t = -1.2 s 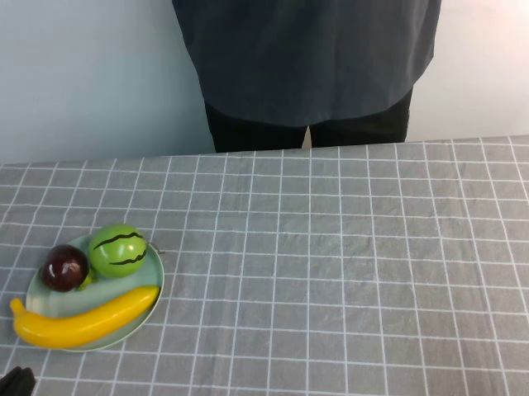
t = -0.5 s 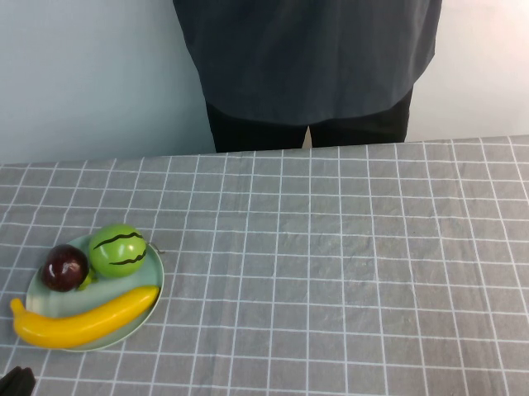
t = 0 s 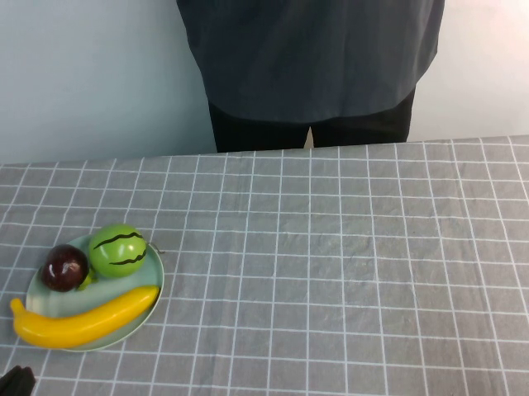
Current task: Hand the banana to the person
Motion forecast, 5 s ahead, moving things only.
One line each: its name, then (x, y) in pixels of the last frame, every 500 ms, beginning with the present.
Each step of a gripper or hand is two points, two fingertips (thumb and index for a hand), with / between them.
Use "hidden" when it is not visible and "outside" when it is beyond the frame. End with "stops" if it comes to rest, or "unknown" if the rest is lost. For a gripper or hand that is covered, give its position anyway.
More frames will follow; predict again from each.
robot's left gripper: (15, 383)/(15, 383) (10, 349)/(10, 349) (14, 320)/(14, 320) (82, 325)/(82, 325) (110, 330)/(110, 330) (75, 297)/(77, 337) (68, 297)/(62, 337) (85, 295)/(77, 334) (83, 295)/(75, 332) (80, 298)/(74, 328) (79, 312)/(73, 334)

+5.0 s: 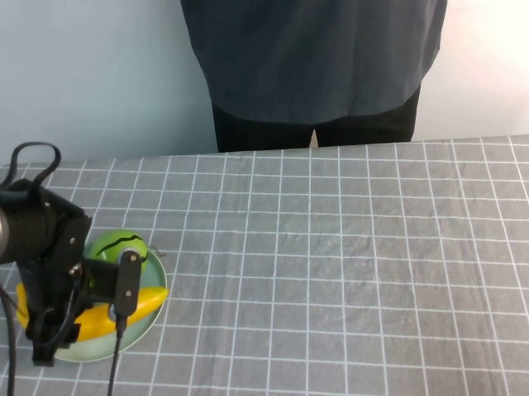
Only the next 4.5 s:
yellow banana: (88, 318) (111, 219) (98, 123) (102, 132) (112, 118) (126, 104) (138, 103) (122, 91) (148, 99) (142, 83)
human hand: outside (161, 59)/(175, 75) (85, 82)/(147, 136) (111, 85)/(152, 131) (125, 80)/(157, 119) (141, 72)/(167, 110) (162, 65)/(179, 110) (144, 55)/(160, 99) (175, 65)/(189, 108) (172, 48)/(184, 93)
robot's left gripper: (79, 312)/(73, 334) (106, 243)/(110, 269) (103, 124)/(122, 144) (114, 140)/(132, 160) (97, 109)/(132, 141) outside outside (29, 300)/(29, 300) outside outside

